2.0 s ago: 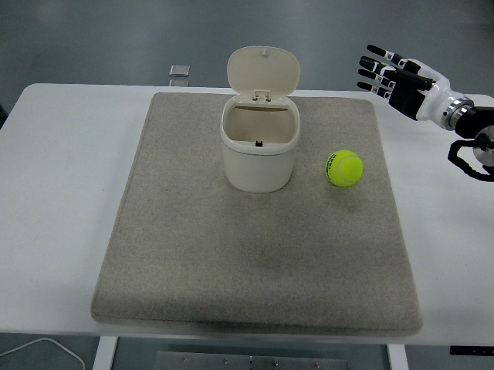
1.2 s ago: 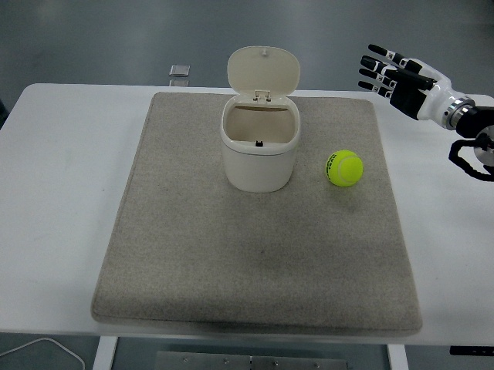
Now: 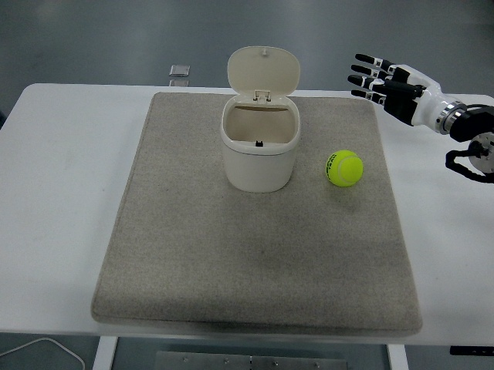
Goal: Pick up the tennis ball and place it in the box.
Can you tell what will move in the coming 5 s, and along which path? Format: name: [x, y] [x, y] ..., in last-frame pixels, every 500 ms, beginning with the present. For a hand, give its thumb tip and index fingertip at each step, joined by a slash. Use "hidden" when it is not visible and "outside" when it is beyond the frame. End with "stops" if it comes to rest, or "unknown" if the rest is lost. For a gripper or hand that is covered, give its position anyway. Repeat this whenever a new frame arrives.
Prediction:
yellow tennis ball: [344, 168] [344, 168] [344, 168] [344, 168] [344, 168] [344, 168] [344, 168] [345, 169] [349, 157] [350, 124] [317, 110]
black and white robot hand: [348, 79]/[356, 56] [341, 105]/[344, 68] [354, 146]/[340, 98] [352, 172]/[329, 124] [352, 181]/[327, 135] [349, 187]/[324, 142] [348, 189]/[324, 150] [349, 189]/[327, 157] [351, 177]/[329, 145] [351, 149]/[325, 113] [320, 137]/[290, 98]

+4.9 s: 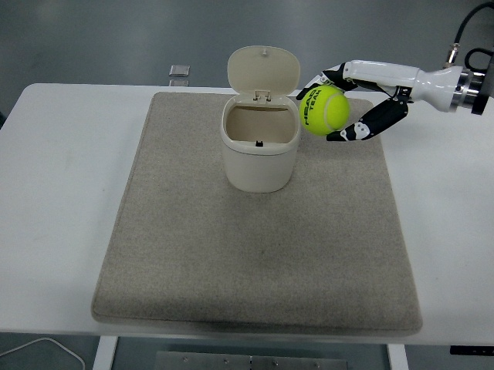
yellow tennis ball: [324, 110] [280, 110] [270, 110] [271, 110] [272, 112] [270, 122] [271, 138] [274, 142] [269, 147] [276, 145] [276, 146]
black and white robot hand: [327, 138]/[297, 98] [283, 135]/[255, 97] [273, 135]/[245, 98] [274, 134]/[248, 97] [275, 137]/[249, 100] [277, 138]/[247, 94] [282, 143]/[251, 96] [310, 137]/[282, 93] [333, 97]/[317, 59] [349, 67]/[354, 44] [360, 51]/[367, 39]

